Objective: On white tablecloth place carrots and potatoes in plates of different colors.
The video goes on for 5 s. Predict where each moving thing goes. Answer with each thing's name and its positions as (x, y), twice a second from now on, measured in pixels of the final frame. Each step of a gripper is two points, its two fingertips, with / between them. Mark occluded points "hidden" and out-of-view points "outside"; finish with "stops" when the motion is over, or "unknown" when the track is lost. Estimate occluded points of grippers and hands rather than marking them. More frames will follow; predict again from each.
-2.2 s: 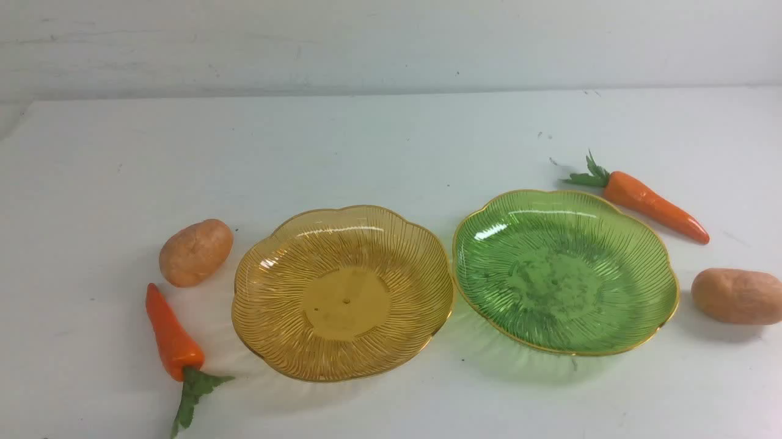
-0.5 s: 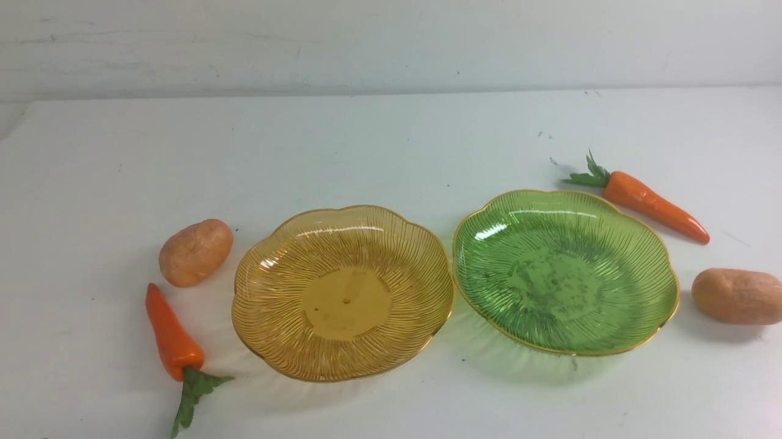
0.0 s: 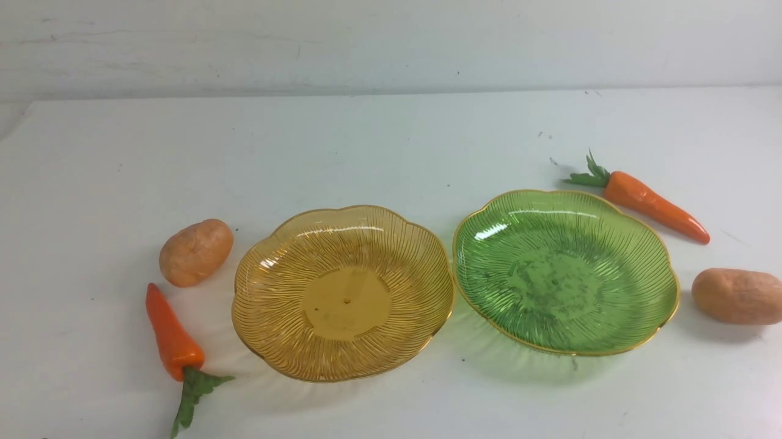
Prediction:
larger brown potato: (738, 296) (738, 296) (738, 296) (738, 296) (739, 296) (742, 297) (697, 294) (575, 283) (454, 272) (375, 277) (365, 295)
left gripper: outside (119, 438)/(112, 435) (136, 391)/(121, 371) (175, 396)/(165, 372) (182, 404)/(172, 380) (183, 405)/(174, 380) (183, 404)/(173, 380) (183, 403)/(173, 379) (182, 402)/(173, 379) (182, 398)/(172, 376) (182, 392)/(172, 370)
right gripper: outside outside (772, 328)/(770, 282) (718, 256)/(716, 216) (719, 289)/(704, 251) (724, 304)/(709, 270) (680, 302)/(670, 270) (559, 289)/(565, 261) (438, 276)/(459, 252) (367, 264)/(399, 244) (421, 253)/(457, 237)

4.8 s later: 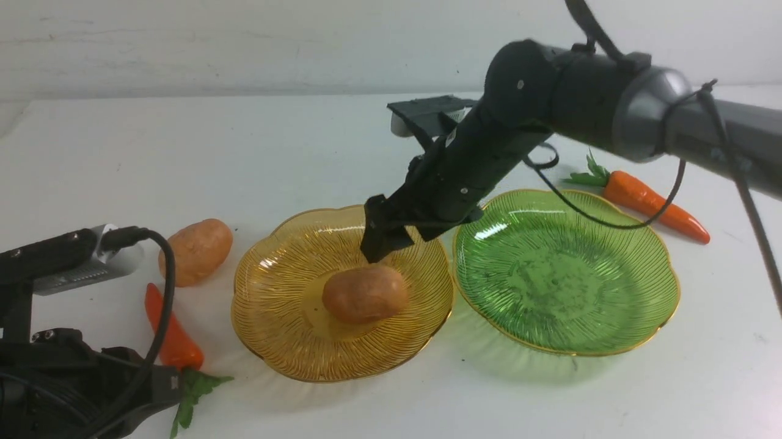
larger orange carrot with leaves: (643, 200) (642, 200) (640, 200) (657, 106) (577, 237) (558, 275) stops
smaller brown potato: (195, 252) (195, 252) (195, 252) (195, 252) (195, 252) (195, 252) (195, 252) (206, 236) (329, 249) (341, 261) (341, 261)
left gripper: (182, 394)/(172, 372) (181, 389)/(171, 367) (180, 384)/(170, 363) (179, 374)/(169, 355) (176, 336)/(168, 318) (174, 259)/(192, 252) (174, 236)/(209, 242) (186, 221)/(223, 234) (271, 239)/(314, 246) (143, 285)/(159, 293) (162, 355)/(199, 345)
right gripper: (369, 259)/(403, 240) (498, 245)/(537, 231) (627, 232)/(671, 223) (658, 155)/(665, 109) (590, 270)/(638, 248) (625, 252)/(640, 239) (653, 233)/(645, 219) (653, 239)/(644, 223) (647, 243)/(637, 226) (646, 244)/(635, 226) (643, 248)/(632, 229)

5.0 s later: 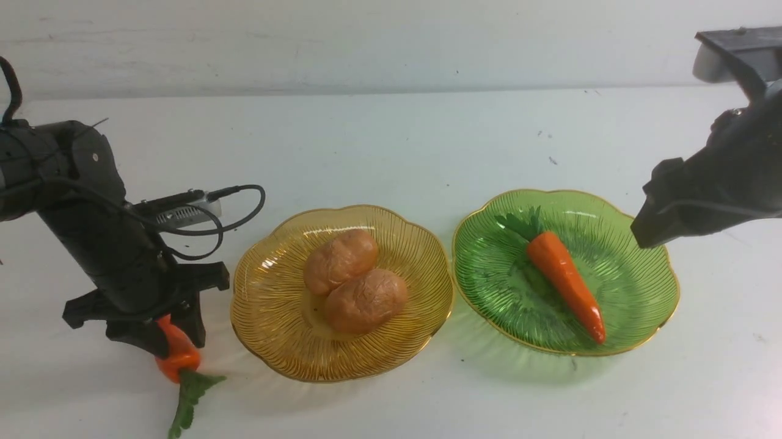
smaller orange carrot with leaves: (178, 356) (175, 348) (304, 310) (434, 272) (514, 253) (520, 262) (525, 271) stops
left gripper: (162, 355)/(199, 345) (150, 373)/(208, 361) (281, 331)/(331, 327) (412, 290)/(454, 293) (486, 248)/(520, 256) (477, 206)/(502, 213) (469, 164)/(483, 171) (392, 100)/(407, 99) (123, 259)/(140, 236) (46, 416)/(37, 391) (55, 397)/(46, 377)

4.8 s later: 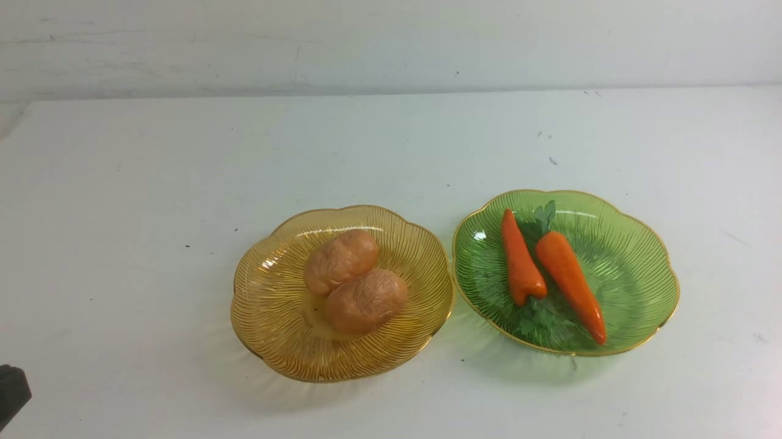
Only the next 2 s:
left gripper: (29, 393)/(21, 370) (93, 404)/(83, 388) outside outside outside

